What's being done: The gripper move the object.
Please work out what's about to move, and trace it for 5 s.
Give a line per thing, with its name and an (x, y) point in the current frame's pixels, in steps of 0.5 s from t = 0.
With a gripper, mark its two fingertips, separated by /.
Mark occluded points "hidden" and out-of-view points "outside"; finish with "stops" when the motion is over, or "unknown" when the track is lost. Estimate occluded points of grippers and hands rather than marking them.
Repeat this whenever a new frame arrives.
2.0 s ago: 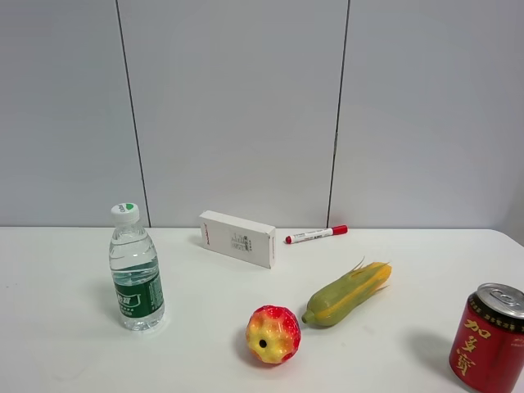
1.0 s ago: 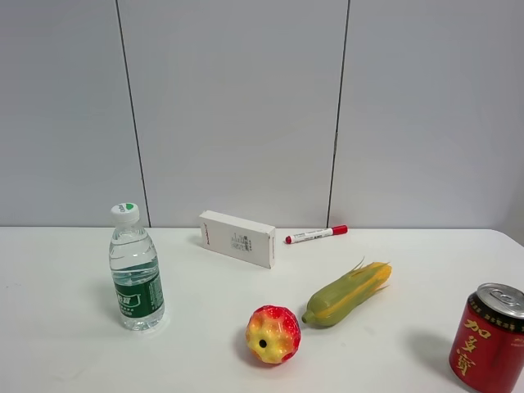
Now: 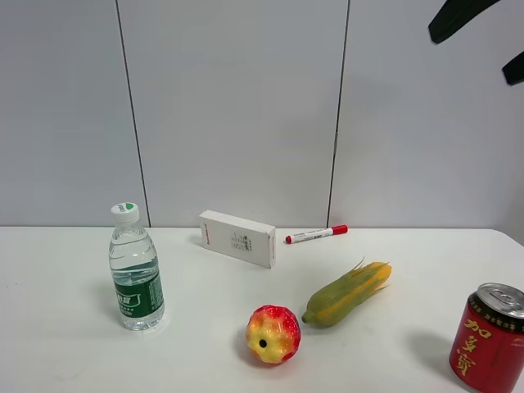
green and yellow corn cob: (346, 295) (346, 295) (346, 295) (346, 295) (346, 295) (346, 295) (347, 296) (348, 296) (349, 291) (332, 202) (236, 79)
black robot gripper: (434, 42)/(509, 84) (330, 161)/(404, 189) (325, 226)/(397, 254) (312, 259)/(379, 291) (312, 273)/(379, 304) (314, 282)/(382, 311) (323, 288)/(377, 310) (330, 291)/(372, 306) (333, 285)/(368, 297) (313, 200)/(348, 205) (215, 82)/(255, 80)

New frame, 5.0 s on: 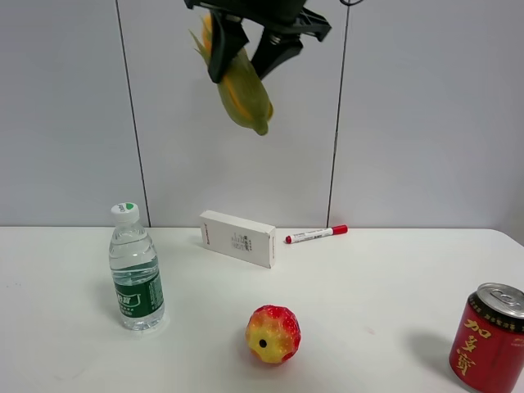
green and yellow corn cob: (236, 79) (203, 155) (186, 205) (172, 215) (171, 244) (172, 245) (173, 248) (175, 253) stops
black robot gripper: (215, 82)/(255, 80) (183, 157)/(216, 150) (168, 205)/(196, 205) (157, 209)/(184, 213) (157, 233)/(182, 240) (160, 233)/(185, 242) (162, 238)/(186, 248) (164, 244)/(188, 256) (160, 243)/(193, 257) (151, 194)/(200, 214) (161, 97)/(221, 111)

